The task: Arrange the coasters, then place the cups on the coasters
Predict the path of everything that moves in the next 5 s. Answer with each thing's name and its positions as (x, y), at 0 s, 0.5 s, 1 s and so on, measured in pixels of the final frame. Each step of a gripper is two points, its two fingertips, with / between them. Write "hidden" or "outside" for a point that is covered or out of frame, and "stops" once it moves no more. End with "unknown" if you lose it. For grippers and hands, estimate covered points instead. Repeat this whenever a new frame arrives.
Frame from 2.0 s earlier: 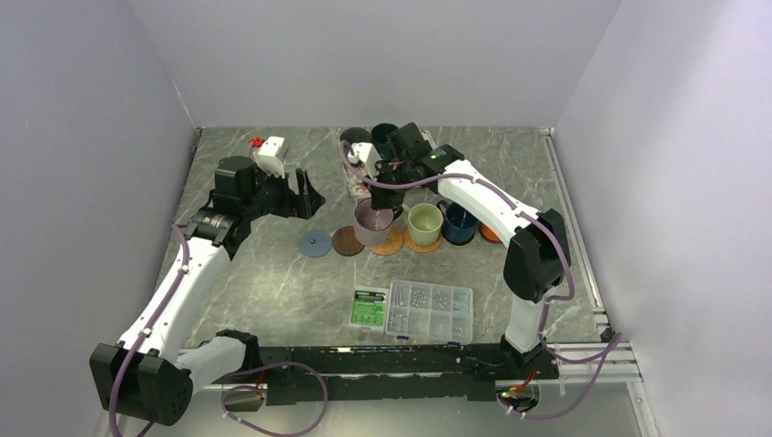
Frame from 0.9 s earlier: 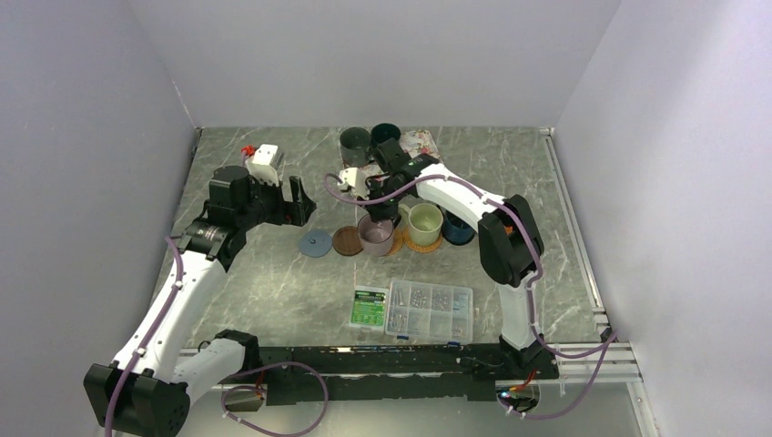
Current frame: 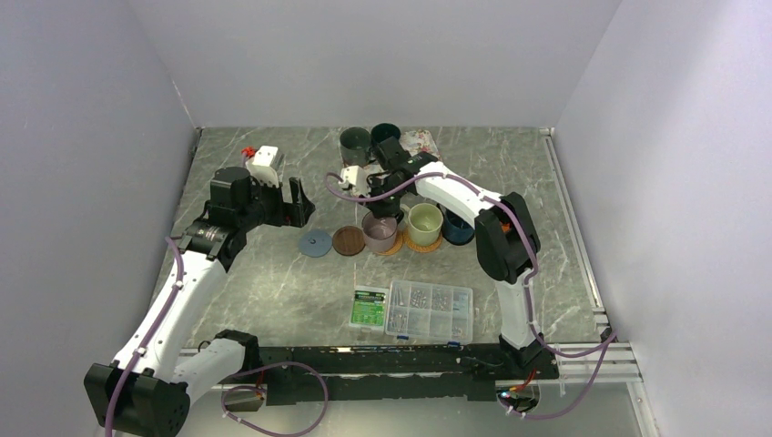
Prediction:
robot's right gripper: (376, 218)/(377, 214) (373, 213)/(375, 205) (380, 207)/(387, 203) (391, 216)/(399, 216) (389, 222)/(399, 221) (393, 229)/(398, 229) (397, 228)/(399, 228) stops

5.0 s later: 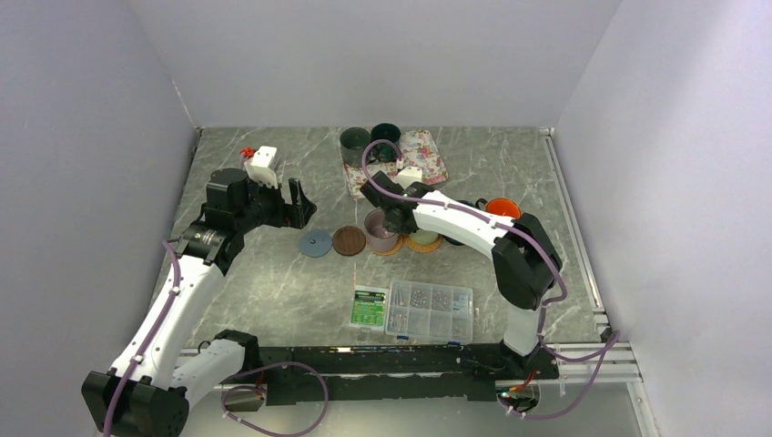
grey mug: (356, 146) (356, 146) (356, 146) (356, 146) (356, 146) (356, 147) (357, 150) (357, 158) (343, 164) (334, 192) (334, 221)
robot's left gripper: (285, 200)/(315, 206) (284, 202)/(314, 207) (295, 200)/(323, 204) (332, 161)/(352, 175) (353, 137)/(369, 157) (357, 147)/(369, 165) (365, 160)/(365, 160) (369, 162)/(369, 163) (357, 165)/(357, 165) (344, 187)/(345, 187) (349, 213)/(349, 213)
robot's right gripper: (398, 225)/(402, 226) (393, 222)/(409, 224) (418, 196)/(438, 199) (444, 201)/(461, 204) (441, 205)/(457, 206) (443, 212)/(457, 213) (445, 212)/(459, 213) (447, 211)/(459, 213) (453, 212)/(466, 213) (461, 215)/(476, 216) (463, 221)/(477, 225)

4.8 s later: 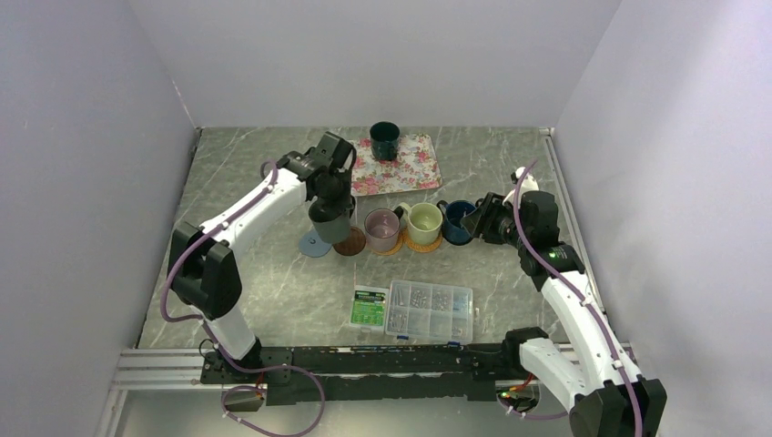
grey mug: (332, 220) (339, 223) (342, 226) stops
robot's left gripper: (346, 213)/(347, 213) (355, 212)/(355, 212) (358, 219)/(359, 219) (359, 221)/(359, 221) (360, 223)/(361, 223) (362, 221)/(362, 221) (362, 222)/(363, 222) (357, 225)/(364, 225) (355, 222)/(364, 223) (357, 221)/(374, 222) (356, 224)/(374, 225)

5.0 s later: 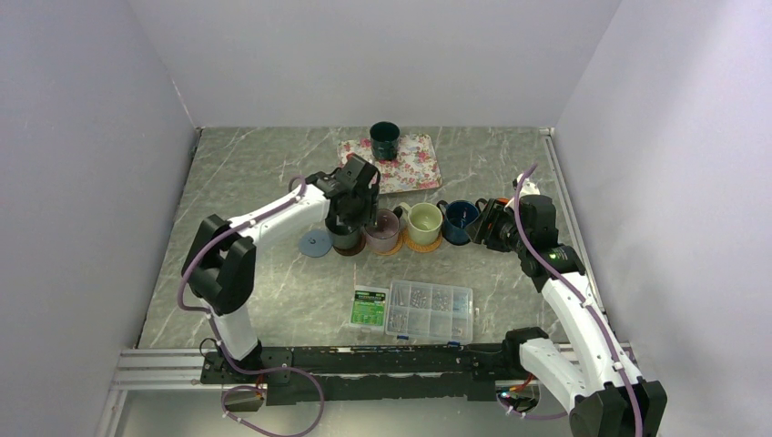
robot's left gripper: (356, 225)/(374, 225) (360, 229)/(377, 231) (362, 230)/(378, 231) (362, 230)/(378, 232) (356, 227)/(377, 229) (352, 203)/(377, 207) (353, 195)/(377, 198) (357, 203)/(379, 205) (362, 204)/(383, 207) (361, 199)/(383, 201) (325, 171)/(348, 171)
robot's right gripper: (467, 228)/(482, 232) (467, 228)/(482, 232) (466, 228)/(482, 232) (466, 228)/(482, 232) (466, 228)/(481, 233) (465, 229)/(481, 233) (466, 232)/(481, 236) (466, 234)/(482, 238) (466, 234)/(481, 238) (466, 234)/(481, 238) (451, 201)/(466, 203)

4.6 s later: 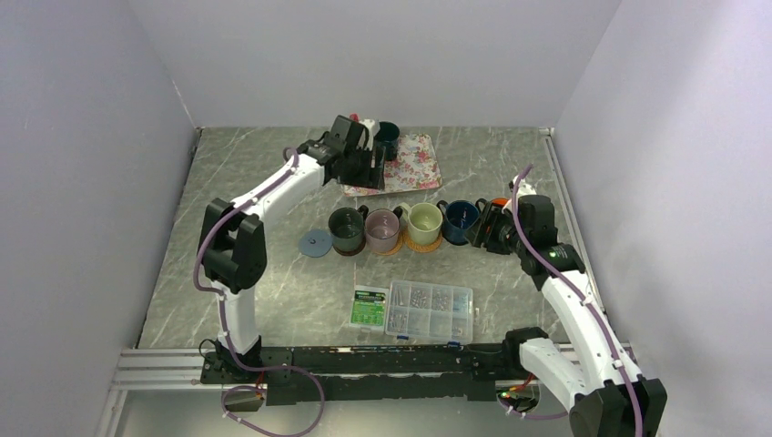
dark green mug: (385, 141) (385, 141) (385, 141) (385, 142) (387, 144) (384, 147) (339, 153) (316, 204) (305, 230) (302, 238) (302, 239)
robot's left gripper: (361, 184)/(383, 187) (300, 177)/(323, 175) (277, 191)/(303, 191) (277, 190)/(302, 190) (277, 190)/(302, 190) (272, 179)/(296, 178) (276, 162)/(299, 161) (274, 199)/(292, 197) (274, 225)/(292, 221) (278, 227)/(289, 225) (281, 230)/(291, 228)
robot's right gripper: (465, 232)/(481, 236) (435, 188)/(451, 189) (395, 134)/(413, 138) (395, 137)/(409, 141) (401, 141)/(402, 142) (393, 138)/(393, 138) (347, 133)/(347, 133) (313, 196)/(314, 196) (307, 210)/(308, 209) (301, 218)/(302, 217) (302, 218)/(302, 217)

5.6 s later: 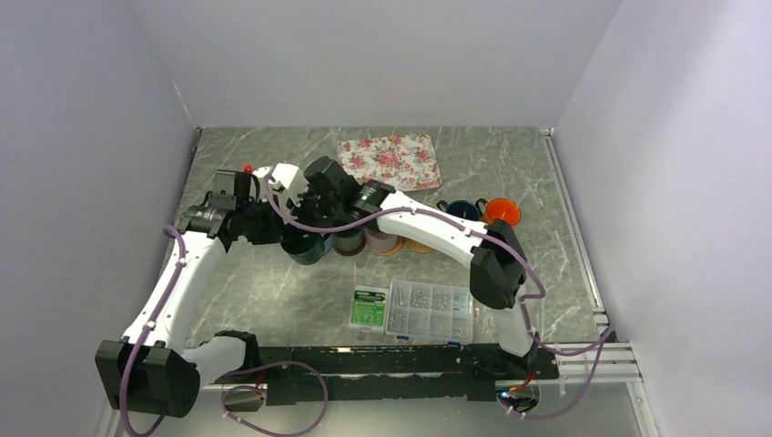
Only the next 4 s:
robot's right gripper: (302, 221)/(302, 220) (308, 217)/(315, 204) (340, 202)/(356, 185) (436, 186)/(461, 179) (475, 187)/(502, 186) (477, 189)/(503, 188) stops

